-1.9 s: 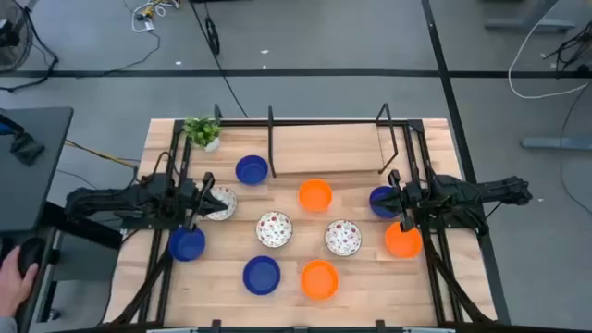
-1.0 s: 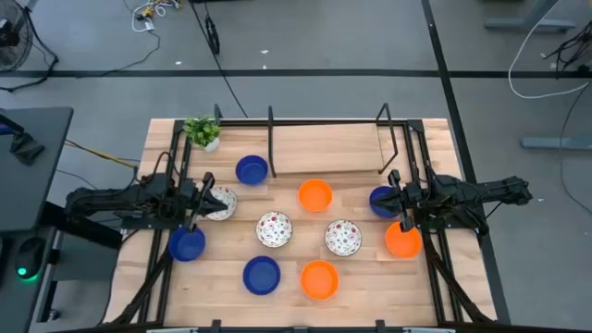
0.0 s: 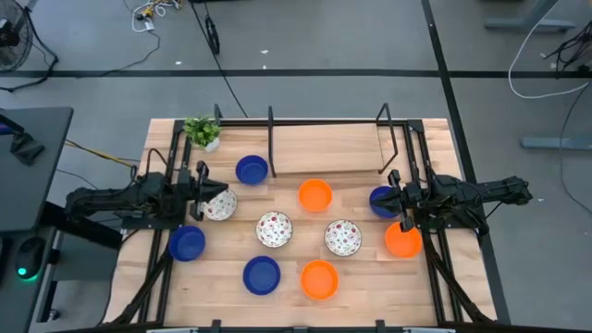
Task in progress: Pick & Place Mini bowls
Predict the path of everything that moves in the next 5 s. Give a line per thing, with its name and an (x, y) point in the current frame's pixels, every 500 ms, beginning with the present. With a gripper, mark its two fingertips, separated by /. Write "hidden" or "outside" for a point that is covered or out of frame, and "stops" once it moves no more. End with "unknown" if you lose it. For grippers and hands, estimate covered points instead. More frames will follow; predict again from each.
white floral bowl: (274, 229) (274, 229) (274, 229) (274, 229) (274, 229) (275, 229) (281, 228) (289, 227) (315, 188) (327, 145) (324, 140)
robot's left gripper: (229, 186)/(229, 187) (229, 206)/(228, 207) (276, 210)/(276, 214) (279, 236)/(274, 249) (283, 238)/(283, 250) (282, 238)/(283, 245) (281, 236)/(281, 237) (291, 241)/(291, 241) (315, 201)/(315, 201) (327, 160)/(327, 160) (326, 153)/(326, 154)

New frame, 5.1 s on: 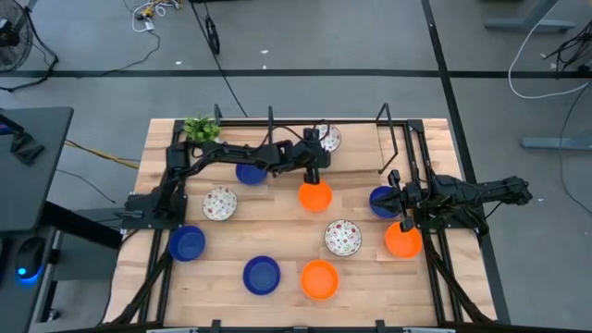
robot's left gripper: (325, 152)/(325, 152) (325, 154)/(325, 154) (325, 155)/(325, 156) (326, 156)/(326, 157) (328, 157)/(328, 158) (328, 156)/(328, 158) (328, 154)/(328, 161) (323, 160)/(323, 171) (306, 208)/(305, 220) (318, 221)/(318, 232) (319, 211)/(319, 218)

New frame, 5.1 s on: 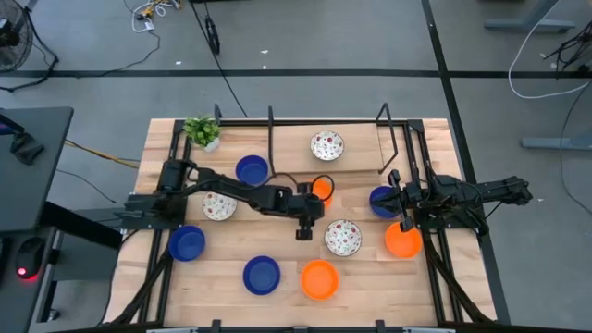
orange bowl: (314, 195) (314, 195) (312, 194) (301, 170) (292, 154) (286, 149) stops
robot's left gripper: (319, 210)/(319, 217) (317, 208)/(317, 212) (313, 212)/(313, 213) (307, 189)/(307, 189) (298, 167)/(298, 167) (295, 163)/(296, 164) (294, 157)/(296, 161) (296, 150)/(299, 158) (307, 175)/(308, 182) (290, 204)/(291, 209) (274, 212)/(273, 217)

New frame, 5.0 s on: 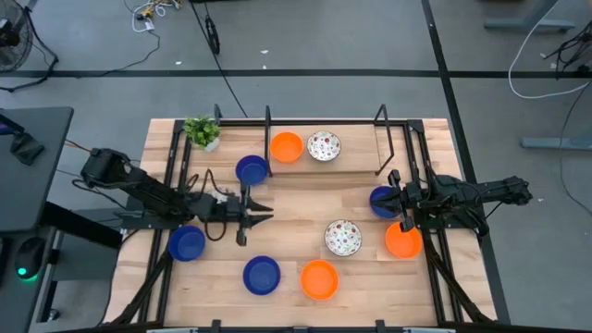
blue bowl: (386, 202) (386, 202) (386, 202) (386, 202) (386, 202) (386, 202) (384, 202) (362, 193) (355, 166) (358, 152) (361, 145)
robot's left gripper: (274, 212)/(273, 217) (269, 230)/(268, 235) (272, 202)/(272, 207) stops
robot's right gripper: (371, 203)/(371, 202) (371, 203)/(371, 202) (382, 189)/(381, 188) (359, 191)/(359, 190) (377, 213)/(378, 208) (379, 220)/(381, 210) (379, 218)/(379, 215) (363, 213)/(363, 213) (351, 179)/(351, 178) (358, 168)/(358, 168) (357, 157)/(358, 155)

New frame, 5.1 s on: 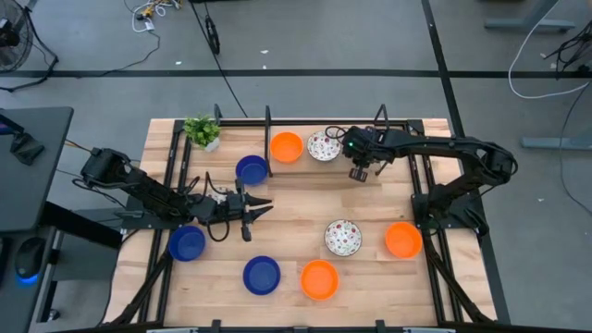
white floral bowl: (342, 238) (342, 238) (342, 238) (342, 238) (342, 238) (342, 238) (342, 238) (342, 238) (341, 235) (337, 226) (327, 188)
robot's right gripper: (356, 157)/(357, 154) (355, 161)/(357, 156) (337, 209)/(337, 206) (354, 269)/(353, 267) (348, 255)/(347, 251) (350, 264)/(347, 254) (347, 258)/(345, 251) (347, 255)/(346, 251) (346, 253)/(346, 252) (342, 246)/(342, 246) (329, 205)/(329, 205)

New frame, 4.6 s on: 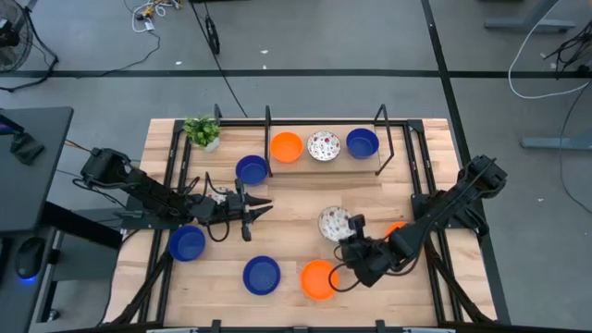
white floral bowl: (337, 224) (325, 179) (324, 161) (324, 144) stops
robot's right gripper: (340, 241)/(340, 241) (325, 194)/(325, 194) (323, 157)/(323, 157) (324, 155)/(324, 155) (326, 157)/(326, 157) (324, 156)/(324, 156) (324, 156)/(324, 156) (323, 157)/(323, 157) (323, 157)/(323, 156) (323, 160)/(324, 155) (318, 159)/(319, 154)

